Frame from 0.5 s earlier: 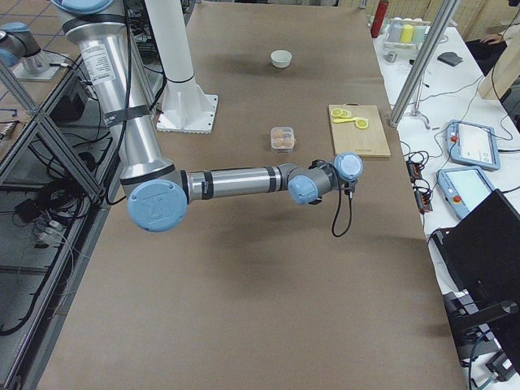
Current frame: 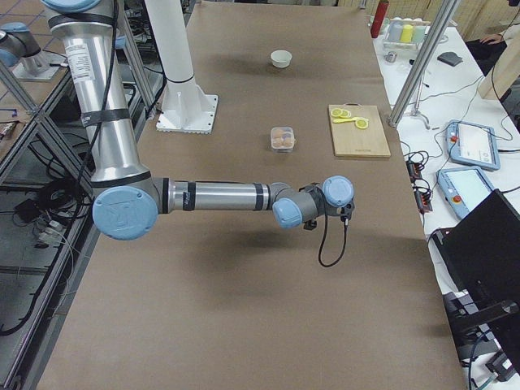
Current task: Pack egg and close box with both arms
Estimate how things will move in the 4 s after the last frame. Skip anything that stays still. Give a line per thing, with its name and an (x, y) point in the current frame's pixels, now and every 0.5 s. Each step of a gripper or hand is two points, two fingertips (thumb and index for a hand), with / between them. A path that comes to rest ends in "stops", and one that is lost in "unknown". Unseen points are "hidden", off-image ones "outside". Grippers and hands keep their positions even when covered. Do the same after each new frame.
human hand on the left: outside outside outside outside outside outside outside (4, 109)/(16, 106) (3, 91)/(16, 93)
robot's right gripper: (304, 216)/(300, 241) (281, 229)/(277, 256) (271, 229)/(267, 257) (274, 231)/(269, 260) (281, 238)/(276, 266) (297, 241)/(293, 269) (308, 237)/(305, 265) (311, 231)/(310, 258) (311, 231)/(310, 258)

